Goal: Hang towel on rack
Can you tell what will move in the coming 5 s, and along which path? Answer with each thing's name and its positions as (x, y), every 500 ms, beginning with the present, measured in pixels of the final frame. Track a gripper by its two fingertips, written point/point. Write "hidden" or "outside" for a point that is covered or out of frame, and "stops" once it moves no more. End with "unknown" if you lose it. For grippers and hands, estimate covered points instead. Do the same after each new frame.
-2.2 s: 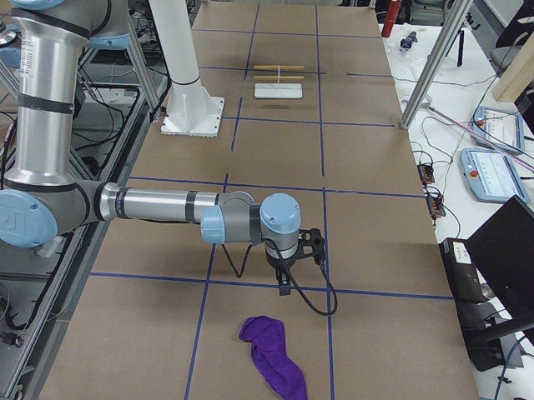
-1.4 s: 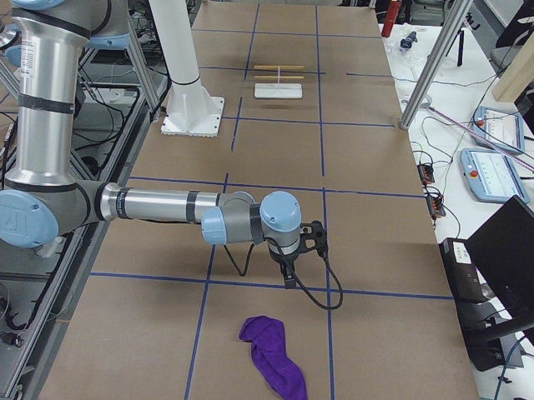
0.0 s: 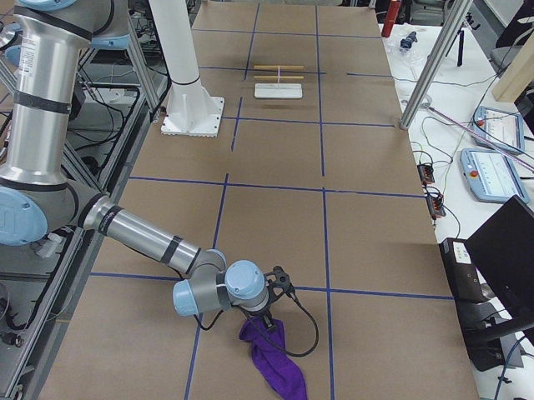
purple towel: (275, 357) (275, 356) (276, 356) (276, 356) (286, 304) (296, 249) (304, 189) (305, 163) (303, 140) (302, 124) (301, 116)
left gripper: (270, 330)/(274, 326) (267, 329)/(271, 325) (265, 328)/(268, 325) (262, 327)/(265, 324) (280, 272)/(283, 270) (298, 214)/(302, 212) (312, 158)/(316, 156) (309, 130)/(313, 129) (304, 106)/(308, 105) (301, 88)/(304, 86) (300, 78)/(303, 76)
right gripper: outside outside outside outside outside (309, 9)/(311, 9) (321, 10)/(324, 10) (320, 22)/(324, 22) (316, 36)/(322, 35) (312, 49)/(320, 48) (308, 63)/(316, 62)

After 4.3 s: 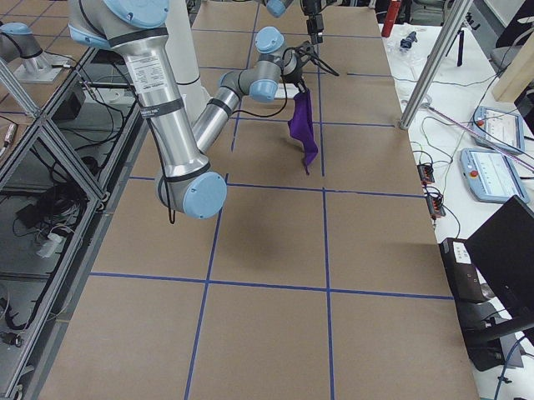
purple towel: (303, 127) (302, 119) (301, 112) (300, 107) (300, 104) (301, 101) (296, 91) (290, 81) stops
left gripper: (301, 92)/(305, 90) (300, 82)/(304, 80) (299, 72)/(303, 70) (297, 67)/(300, 66) (295, 70)/(299, 68) (293, 73)/(297, 71) (293, 97)/(298, 94) (296, 128)/(301, 125) (304, 158)/(310, 154) (309, 181)/(315, 177) (305, 200)/(310, 197)
right gripper: (314, 44)/(321, 42) (309, 58)/(317, 56) (305, 71)/(313, 71) (302, 79)/(310, 78) (300, 77)/(306, 76) (298, 75)/(302, 74) (292, 64)/(295, 63) (286, 54)/(289, 54) (284, 55)/(286, 55) (283, 58)/(286, 58) (288, 58)/(291, 58)

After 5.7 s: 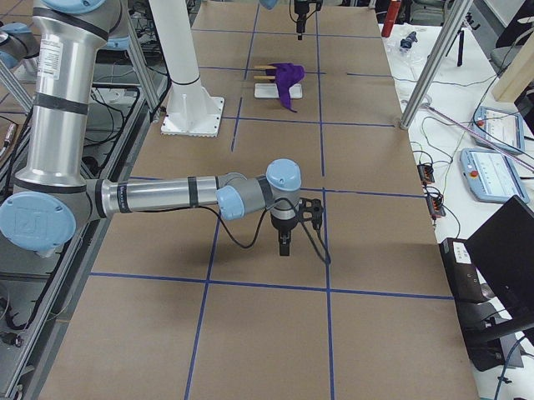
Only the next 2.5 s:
left gripper: (285, 256)/(285, 251) (279, 277)/(280, 272) (273, 298)/(275, 293) (272, 302)/(274, 297) (274, 298)/(276, 293) (279, 292)/(280, 288)

